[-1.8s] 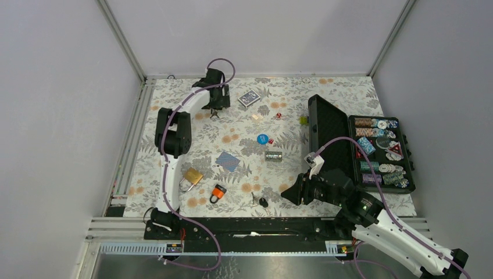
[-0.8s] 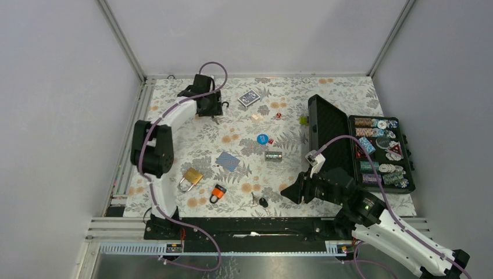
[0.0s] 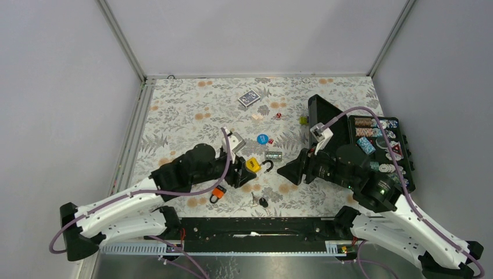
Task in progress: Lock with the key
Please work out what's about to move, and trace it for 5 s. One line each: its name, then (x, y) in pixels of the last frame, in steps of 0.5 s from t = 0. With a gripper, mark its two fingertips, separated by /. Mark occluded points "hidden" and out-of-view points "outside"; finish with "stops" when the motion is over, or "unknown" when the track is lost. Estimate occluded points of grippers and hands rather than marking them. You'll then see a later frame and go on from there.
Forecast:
yellow padlock: (257, 165) (258, 172) (260, 174) (260, 177) (260, 177) (261, 178) (263, 181) (262, 181) (263, 180) (265, 182) (267, 184)
robot's left gripper: (248, 165)/(256, 173) (249, 172)/(256, 181) (251, 173)/(258, 183) (252, 175)/(258, 185) (252, 175)/(258, 186) (253, 176)/(258, 187) (252, 163)/(262, 186) (261, 172)/(267, 190) (264, 179)/(267, 186) (269, 182)/(270, 189) (270, 184)/(271, 191)
robot's right gripper: (277, 170)/(286, 165) (271, 174)/(277, 171) (271, 174)/(276, 172) (273, 173)/(278, 170) (269, 181)/(272, 179) (270, 179)/(270, 179) (272, 180)/(272, 180) (270, 179)/(270, 179) (271, 178)/(271, 178) (275, 180)/(275, 180) (275, 181)/(275, 181)

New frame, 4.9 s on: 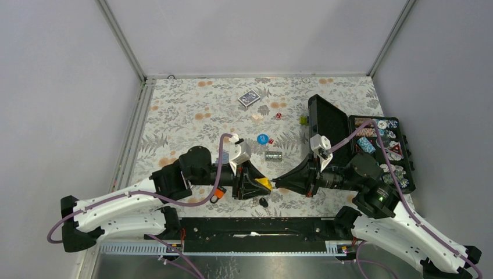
yellow padlock: (267, 183) (267, 185) (268, 187) (267, 190) (267, 192) (265, 183) (265, 172) (269, 169) (270, 170) (271, 168) (272, 166)
robot's left gripper: (270, 183)/(271, 191) (270, 185)/(271, 192) (270, 187)/(271, 195) (269, 190)/(270, 197) (266, 198)/(267, 205) (266, 162)/(268, 184) (268, 161)/(271, 181) (271, 167)/(272, 175) (272, 170)/(273, 177) (275, 169)/(276, 177) (277, 167)/(278, 174)
robot's right gripper: (275, 181)/(275, 181) (274, 183)/(274, 183) (273, 185)/(273, 185) (272, 188)/(272, 188) (268, 193)/(268, 193) (271, 181)/(271, 181) (274, 171)/(274, 171) (278, 168)/(278, 168) (278, 171)/(278, 171) (275, 170)/(275, 170) (275, 167)/(275, 167)

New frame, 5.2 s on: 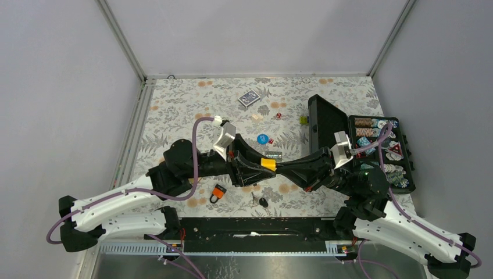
yellow padlock: (272, 165) (273, 163) (277, 169) (280, 178) (278, 180) (276, 179) (275, 178) (274, 177) (276, 178) (280, 177) (282, 179)
robot's left gripper: (277, 166)/(278, 174) (280, 164)/(280, 172) (282, 170)/(283, 178) (282, 177)/(283, 185) (278, 178)/(279, 186) (277, 176)/(277, 184) (277, 176)/(277, 184) (278, 176)/(278, 184) (281, 177)/(281, 185) (286, 178)/(286, 186) (289, 176)/(289, 185)
robot's right gripper: (275, 167)/(275, 167) (273, 166)/(273, 166) (278, 172)/(278, 169) (286, 177)/(288, 169) (290, 184)/(291, 174) (290, 187)/(290, 179) (285, 183)/(285, 182) (283, 182)/(283, 182) (283, 182)/(283, 182) (284, 181)/(284, 181) (287, 180)/(287, 180)

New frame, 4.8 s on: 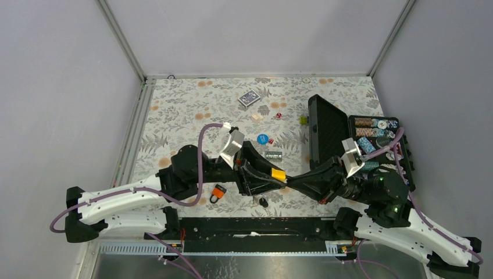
yellow padlock: (282, 177) (282, 181) (281, 185) (282, 190) (277, 189) (277, 189) (278, 190) (277, 189) (276, 189) (282, 187) (286, 185)
robot's left gripper: (288, 177)/(288, 186) (288, 178)/(288, 186) (284, 186)/(285, 194) (284, 190)/(285, 198) (281, 191)/(282, 199) (280, 189)/(280, 198) (281, 190)/(281, 198) (279, 189)/(280, 197) (278, 189)/(279, 197) (274, 176)/(276, 195) (272, 181)/(273, 186)
robot's right gripper: (286, 180)/(286, 180) (287, 181)/(287, 181) (288, 185)/(288, 185) (287, 183)/(287, 180) (284, 188)/(285, 180) (282, 193)/(282, 186) (281, 192)/(281, 188) (280, 194)/(280, 188) (280, 190)/(280, 190) (286, 187)/(286, 187) (293, 184)/(293, 184)

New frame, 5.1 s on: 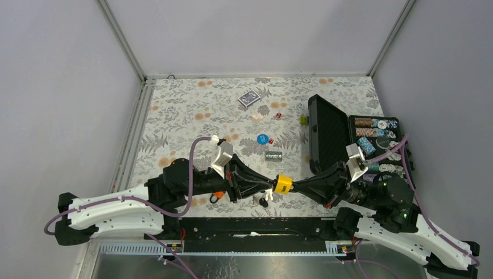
yellow padlock: (287, 185) (286, 185) (284, 185) (283, 181) (279, 178) (260, 186) (227, 187) (214, 186) stops
small bunch of silver keys: (269, 193) (254, 179) (253, 176) (257, 203) (258, 206) stops
orange padlock: (218, 193) (218, 193) (218, 193) hidden (218, 193) (218, 193) (218, 193) (224, 196) (230, 198) stops
robot's left gripper: (271, 182)/(272, 184) (263, 180)/(263, 181) (249, 173)/(249, 174) (257, 200)/(257, 200) (248, 185)/(265, 191) (201, 149)/(221, 150) (207, 155)/(228, 158) (206, 158)/(228, 160) (208, 158)/(230, 158) (195, 151)/(218, 147) (190, 153)/(213, 148)
robot's right gripper: (293, 184)/(293, 184) (290, 184)/(290, 184) (291, 184)/(291, 184) (290, 181)/(290, 181) (290, 180)/(290, 180) (264, 180)/(264, 180) (229, 183)/(229, 183) (215, 185)/(220, 184) (235, 162)/(247, 159) (287, 138)/(305, 139) (308, 146)/(329, 146)

